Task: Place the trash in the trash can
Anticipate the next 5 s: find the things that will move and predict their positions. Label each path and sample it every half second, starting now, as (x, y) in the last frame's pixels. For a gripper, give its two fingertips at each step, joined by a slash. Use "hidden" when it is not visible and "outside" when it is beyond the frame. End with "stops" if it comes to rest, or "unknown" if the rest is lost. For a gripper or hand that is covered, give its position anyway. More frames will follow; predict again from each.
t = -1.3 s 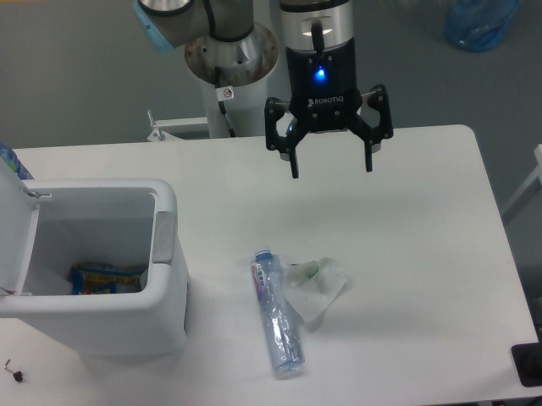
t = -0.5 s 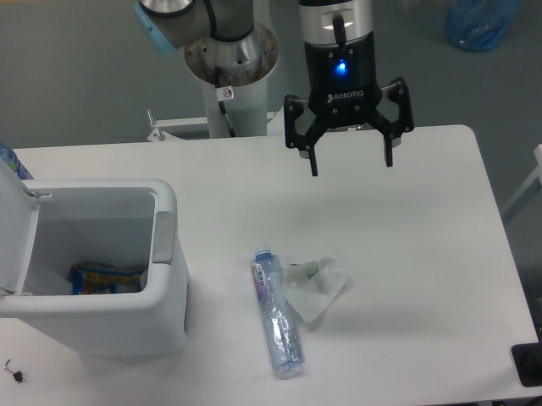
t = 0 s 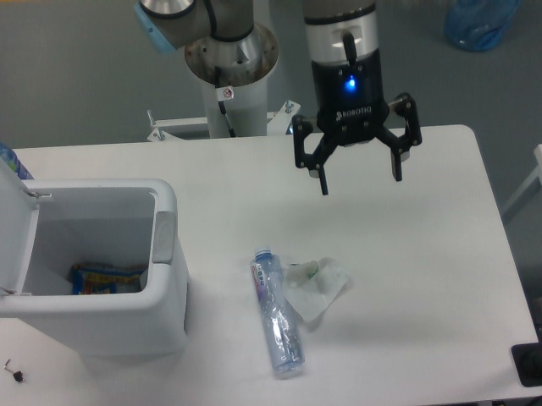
crumpled clear plastic wrapper: (315, 288) (315, 288) (315, 288) (315, 288) (315, 288) (317, 289) (322, 291) (329, 288) (338, 290) (329, 275) (250, 237)
gripper: (394, 178)/(327, 191) (390, 217)/(327, 223) (351, 237)/(302, 221) (342, 257)/(302, 232) (330, 268)/(292, 241) (322, 279)/(285, 253) (305, 272)/(302, 269) (305, 270)/(305, 270) (316, 273)/(316, 273) (310, 263)/(310, 263) (264, 212)/(264, 212)

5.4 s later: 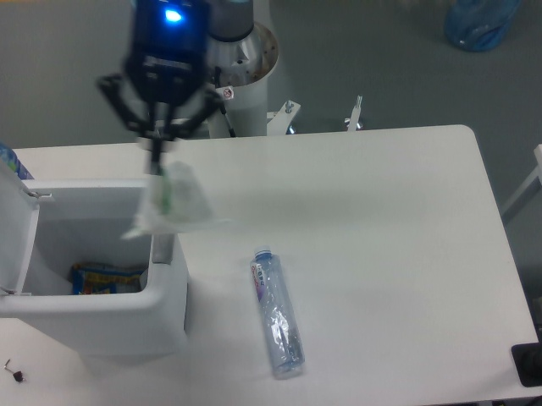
crumpled clear plastic wrapper: (174, 203) (149, 234) (125, 265) (130, 273) stops
gripper: (160, 169)/(160, 169) (55, 197)/(55, 197) (82, 222)/(40, 211) (140, 227)/(70, 212) (277, 245)/(212, 245) (333, 293)/(275, 296) (340, 331)/(286, 334) (328, 340)/(278, 344) (319, 356)/(270, 360) (315, 359)/(268, 364) (309, 359)/(273, 363)

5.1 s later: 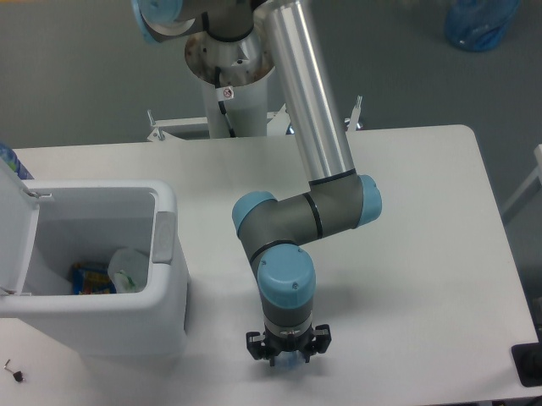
clear plastic bottle: (279, 312) (279, 310) (292, 302) (306, 278) (291, 242) (222, 218) (163, 223) (104, 227) (87, 235) (87, 247) (101, 252)
gripper: (307, 360)/(275, 363) (307, 359)/(275, 362) (314, 355)/(282, 358) (363, 324)/(325, 331) (344, 266)/(294, 269) (244, 244)/(189, 241) (155, 247)/(100, 238) (118, 260)/(64, 249) (102, 273)/(50, 261) (104, 281)/(52, 269) (98, 300)/(47, 288)

